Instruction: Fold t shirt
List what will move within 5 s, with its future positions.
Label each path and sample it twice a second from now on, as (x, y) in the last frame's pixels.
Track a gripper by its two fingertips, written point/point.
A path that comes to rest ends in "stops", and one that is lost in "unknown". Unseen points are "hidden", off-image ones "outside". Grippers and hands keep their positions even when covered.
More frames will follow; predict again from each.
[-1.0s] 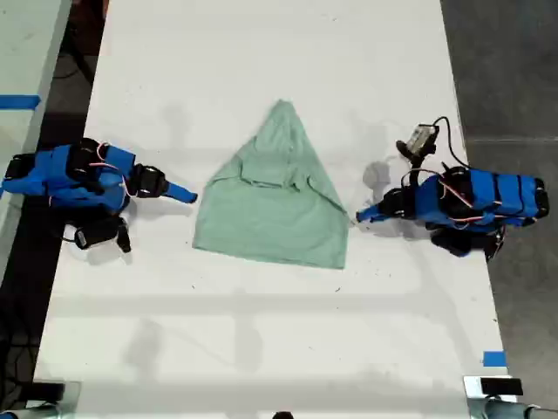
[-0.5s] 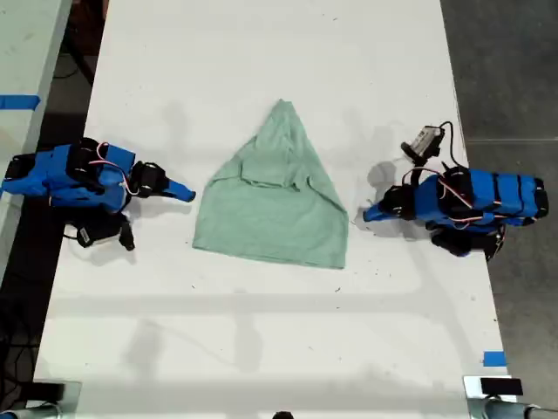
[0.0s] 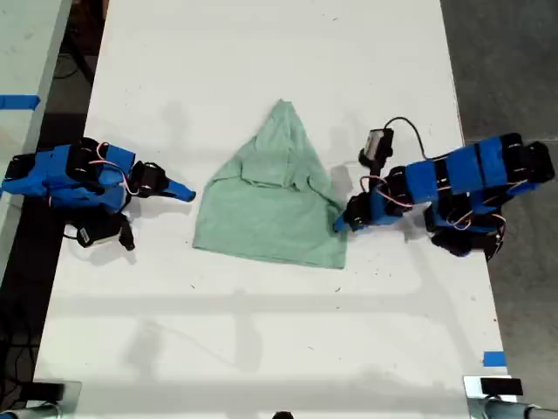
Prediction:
robot's right gripper: (349, 225)/(361, 227) (350, 222)/(352, 222) (297, 216)/(298, 216) (308, 210)/(311, 210) (358, 219)/(359, 219) (365, 216)/(365, 216) (365, 214)/(365, 214) (372, 220)/(372, 220) stops

